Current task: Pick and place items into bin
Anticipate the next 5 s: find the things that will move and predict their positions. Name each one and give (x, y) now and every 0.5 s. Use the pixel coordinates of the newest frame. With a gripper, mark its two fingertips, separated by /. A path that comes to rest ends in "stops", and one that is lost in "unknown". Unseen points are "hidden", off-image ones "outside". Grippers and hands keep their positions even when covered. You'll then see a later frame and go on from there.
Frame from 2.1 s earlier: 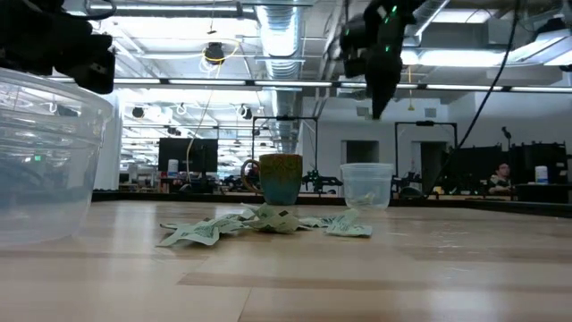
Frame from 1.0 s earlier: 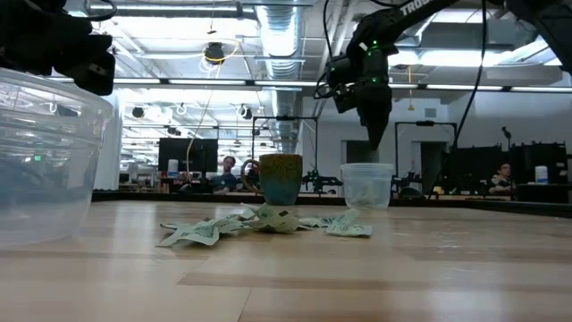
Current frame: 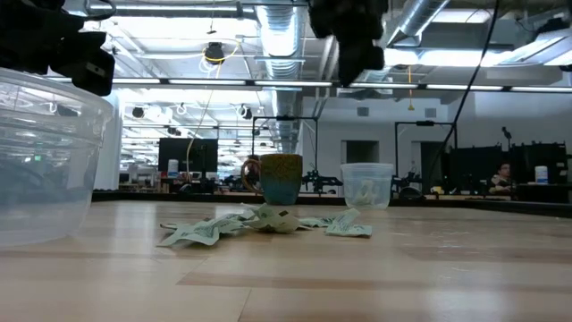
crumpled green banknote: (349, 230) (349, 230) (349, 230) (350, 228) (353, 214) (357, 170) (365, 81) (366, 73) (365, 89) (365, 105) (375, 143)
robot's left gripper: (100, 33)/(82, 22) (99, 37)/(81, 26) (99, 38)/(81, 26) (99, 41)/(80, 28) (98, 44)/(80, 31) (98, 50)/(80, 37) (98, 49)/(80, 36) (98, 49)/(80, 37) (98, 45)/(81, 33) (106, 52)/(90, 41) (106, 52)/(90, 42)
robot's right gripper: (344, 82)/(346, 87) (341, 82)/(343, 87) (356, 155)/(358, 157) (377, 242)/(377, 240) (381, 250)/(381, 250) (385, 208)/(385, 208) (361, 76)/(361, 76) (370, 63)/(370, 63) (362, 97)/(362, 97) (364, 106)/(364, 106) (377, 139)/(377, 139)

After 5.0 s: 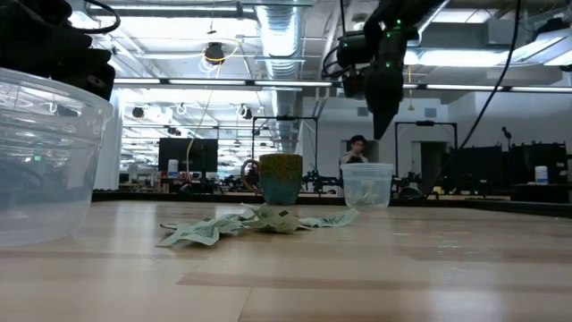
crumpled green banknote: (375, 143) (369, 150) (367, 153) (374, 188) stops
robot's left gripper: (106, 52)/(90, 42) (106, 52)/(90, 42) (106, 53)/(90, 42) (106, 52)/(90, 41) (106, 52)/(90, 41) (106, 52)/(91, 39) (128, 22)/(118, 8) outside outside outside outside
robot's right gripper: (377, 139)/(377, 139) (366, 146)/(366, 146) (364, 145)/(364, 146) (370, 144)/(371, 146) (340, 96)/(341, 103) outside outside (469, 13)/(451, 25) (468, 57)/(451, 67) (494, 31)/(471, 41) (497, 73)/(476, 80)

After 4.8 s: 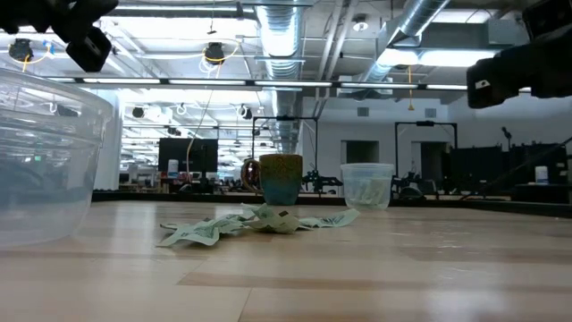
robot's left gripper: outside outside outside (174, 12)/(166, 4) (179, 79)/(163, 76) (246, 100)/(231, 98) (251, 143)/(234, 141) (263, 164)/(244, 165) (254, 196)/(235, 197) (250, 208)/(230, 208) (252, 209)/(232, 209)
robot's right gripper: (500, 58)/(478, 66) (488, 78)/(470, 85) stops

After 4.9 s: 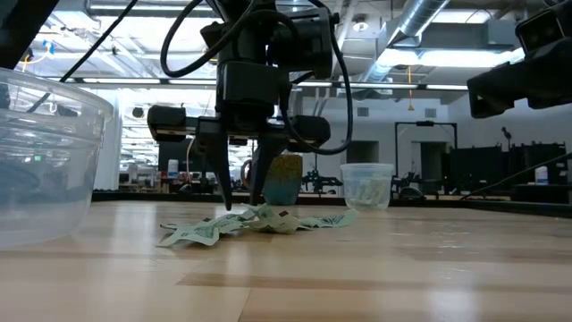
crumpled green banknote: (237, 217) (237, 220) (237, 219) (249, 160) (267, 76) hidden hidden hidden (25, 219) stops
robot's left gripper: (252, 209)/(232, 209) (250, 218)/(231, 219) (243, 232)/(227, 232) (255, 190)/(254, 190) (213, 46)/(213, 46) (43, 13)/(43, 13) outside (56, 9)/outside outside (318, 99)/(323, 92) (325, 206)/(332, 208)

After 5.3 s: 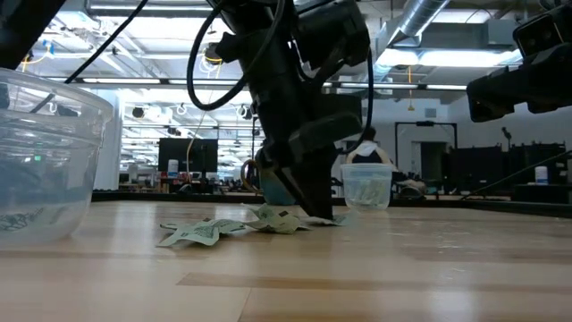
crumpled green banknote: (329, 219) (330, 220) (345, 192) (349, 123) (291, 97) hidden hidden hidden (40, 26) (48, 29) (31, 219)
robot's left gripper: (321, 220)/(328, 222) (324, 219)/(327, 220) (338, 197)/(338, 197) (350, 119)/(350, 119) (259, 75)/(259, 75) outside outside outside (38, 28)/(38, 28) (42, 20)/(38, 19) (92, 9)/(77, 4)

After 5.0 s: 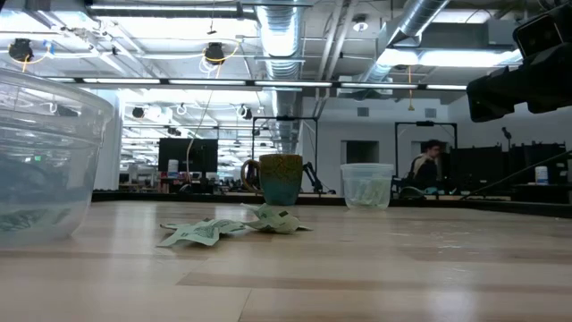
robot's left gripper: (92, 9)/(77, 4) outside (264, 90)/(258, 83) (286, 129)/(286, 126) (290, 160)/(292, 158) (296, 190)/(299, 188) (287, 196)/(291, 195) (280, 227)/(284, 227) (287, 226)/(290, 227) (301, 222)/(302, 222) (347, 143)/(347, 143)

